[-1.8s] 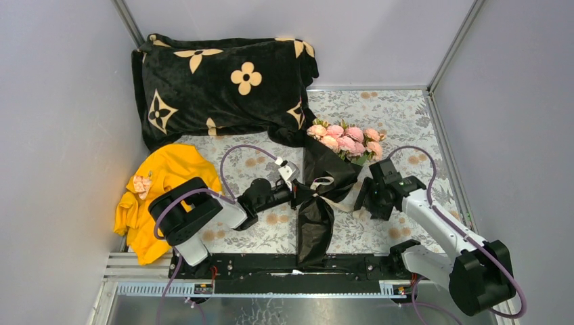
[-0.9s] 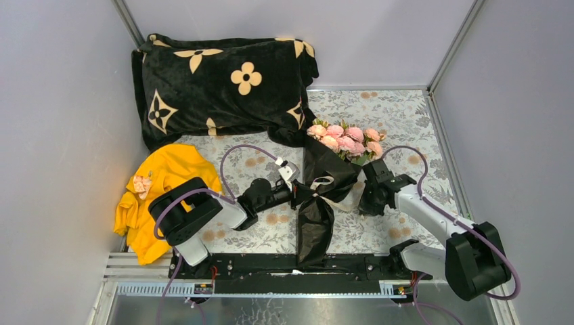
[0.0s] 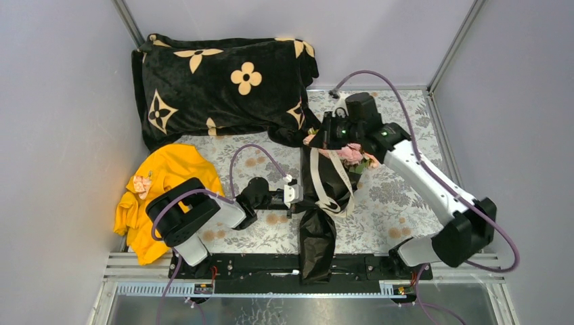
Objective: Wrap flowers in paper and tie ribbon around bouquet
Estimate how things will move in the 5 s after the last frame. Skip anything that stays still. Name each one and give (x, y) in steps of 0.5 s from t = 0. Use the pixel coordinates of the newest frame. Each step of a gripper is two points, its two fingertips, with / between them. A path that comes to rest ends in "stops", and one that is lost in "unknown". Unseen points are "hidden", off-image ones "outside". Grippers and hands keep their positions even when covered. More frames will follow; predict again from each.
cream ribbon: (332, 185) (328, 185) (322, 194) (320, 195) (319, 194) (315, 194) (313, 194) (313, 193) (311, 189) (310, 189) (316, 198)
robot's left gripper: (320, 204)/(320, 204) (319, 203)/(319, 203) (317, 200)/(317, 200) (317, 200)/(317, 200) (316, 200)/(316, 200) (296, 160)/(302, 173) (277, 168)/(287, 175) (284, 181)/(284, 181) (297, 158)/(297, 158) (248, 171)/(248, 171) (250, 204)/(250, 204)
robot's right gripper: (309, 144)/(309, 144) (274, 158)/(287, 157) (310, 174)/(327, 164) (321, 210)/(335, 202) (325, 202)/(325, 202) (326, 202)/(326, 202) (326, 202)/(326, 202) (326, 202)/(326, 202) (329, 202)/(329, 202) (333, 205)/(333, 205) (327, 201)/(327, 201)

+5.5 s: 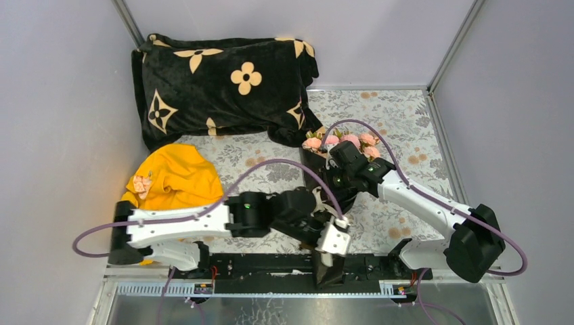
cream ribbon: (323, 207) (326, 214) (329, 220) (332, 224) (334, 228) (335, 227) (333, 226) stops
robot's left gripper: (339, 249)/(339, 249) (391, 255)/(391, 255) (380, 237)/(372, 263) (374, 214)/(369, 242) (318, 182)/(328, 203) (312, 190)/(322, 207) (319, 195)/(322, 200) (319, 200)/(319, 200) stops
robot's right gripper: (320, 198)/(320, 198) (321, 195)/(321, 195) (321, 195)/(321, 195) (321, 194)/(321, 194) (321, 194)/(321, 194) (320, 195)/(320, 195) (319, 195)/(319, 195) (322, 198)/(326, 196) (326, 205)/(332, 203) (326, 206)/(326, 206) (324, 206)/(324, 206)

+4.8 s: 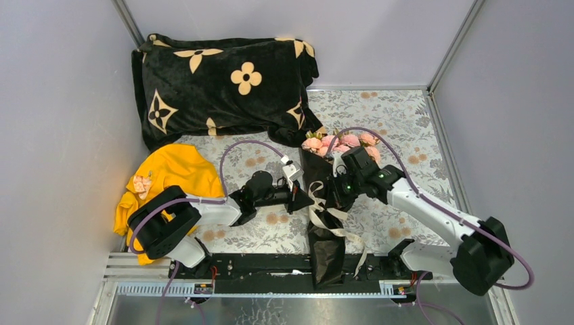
cream ribbon: (332, 224) (331, 222) (331, 220) (331, 220) (330, 220) (329, 220) (328, 220) (328, 221) (328, 218) (328, 213) (326, 210)
robot's right gripper: (326, 205)/(326, 205) (322, 220)/(324, 219) (322, 202)/(337, 197) (338, 204)/(338, 204) (325, 215)/(326, 215) (314, 213)/(316, 213) (312, 217)/(315, 216) (311, 222)/(314, 220) (317, 219)/(317, 219) (334, 202)/(334, 202) (347, 198)/(347, 198)

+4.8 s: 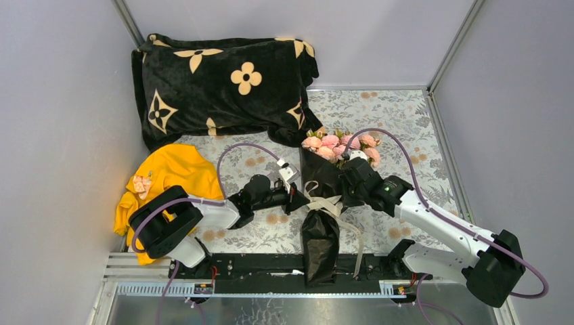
pink flower bouquet in black paper: (330, 194) (327, 191) (323, 184) (320, 183) (319, 182) (322, 187) stops
cream ribbon: (328, 211) (323, 209) (315, 204) (312, 202) (311, 202) (321, 204) (327, 205) (326, 206) (325, 206) (323, 206) (311, 207)
robot's left gripper: (310, 199)/(310, 199) (304, 198)/(304, 198) (291, 191)/(291, 191) (281, 189)/(281, 189) (279, 189)/(279, 189) (292, 204)/(292, 204) (279, 194)/(289, 198) (274, 184)/(278, 197) (295, 205)/(289, 221) (298, 211)/(298, 211) (278, 218)/(278, 218)
robot's right gripper: (343, 198)/(343, 198) (361, 201)/(361, 201) (355, 212)/(355, 212) (355, 210)/(355, 210) (356, 209)/(356, 209) (357, 210)/(357, 210) (358, 204)/(358, 204) (353, 202)/(353, 202) (352, 201)/(352, 201) (351, 201)/(351, 201) (342, 198)/(353, 201)

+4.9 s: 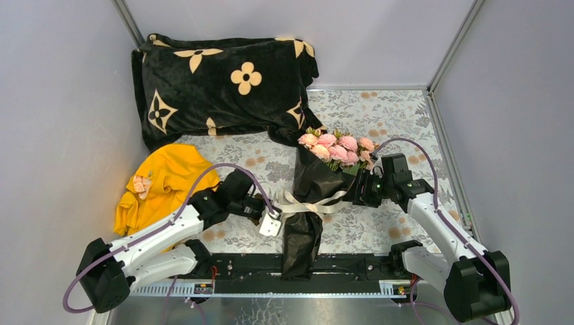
cream ribbon: (312, 207) (307, 209) (303, 210) (302, 210) (301, 210) (300, 211) (299, 211) (299, 211) (299, 211) (300, 210) (305, 208)
robot's left gripper: (283, 214)/(283, 214) (255, 237)/(255, 237) (251, 246)/(251, 246) (250, 248)/(250, 248) (252, 247)/(252, 247) (261, 232)/(251, 244) (280, 188)/(277, 209) (287, 195)/(286, 200) (286, 186)/(286, 186) (290, 175)/(290, 175) (290, 162)/(290, 162)
robot's right gripper: (343, 199)/(352, 202) (339, 201)/(352, 206) (328, 207)/(339, 211) (332, 202)/(336, 203) (332, 196)/(335, 196) (335, 193)/(335, 193) (333, 198)/(333, 198) (332, 201)/(332, 201) (330, 206)/(330, 206) (325, 224)/(325, 224) (336, 246)/(336, 246)

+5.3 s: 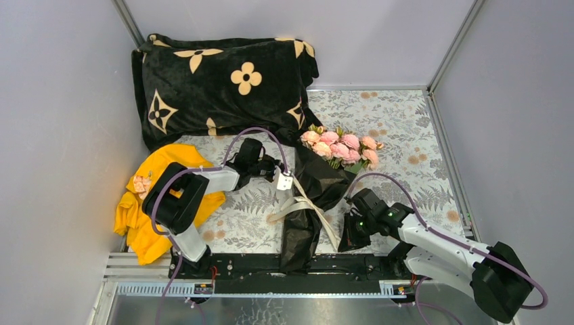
pink flower bouquet in black paper: (321, 187) (321, 187) (321, 187) (321, 187) (321, 187) (320, 187) (319, 187) (314, 186) (320, 188) (330, 190) (336, 191)
cream ribbon: (308, 207) (309, 207) (307, 207) (309, 207) (309, 207) (308, 207) (304, 207) (298, 208) (306, 210) (320, 213) (329, 215)
robot's left gripper: (284, 163)/(284, 163) (283, 164)/(283, 164) (281, 169)/(280, 170) (276, 179)/(269, 199) (292, 183)/(291, 195) (288, 193)/(288, 193) (257, 217)/(257, 217) (256, 222)/(256, 222) (289, 242)/(289, 242) (311, 231)/(307, 242) (274, 191)/(280, 216)
robot's right gripper: (339, 250)/(339, 250) (340, 252)/(340, 252) (341, 251)/(341, 251) (333, 229)/(346, 230) (335, 224)/(348, 225) (334, 222)/(347, 222) (327, 225)/(343, 224) (321, 223)/(336, 222) (330, 207)/(349, 207) (349, 185)/(374, 188) (392, 157)/(416, 169)

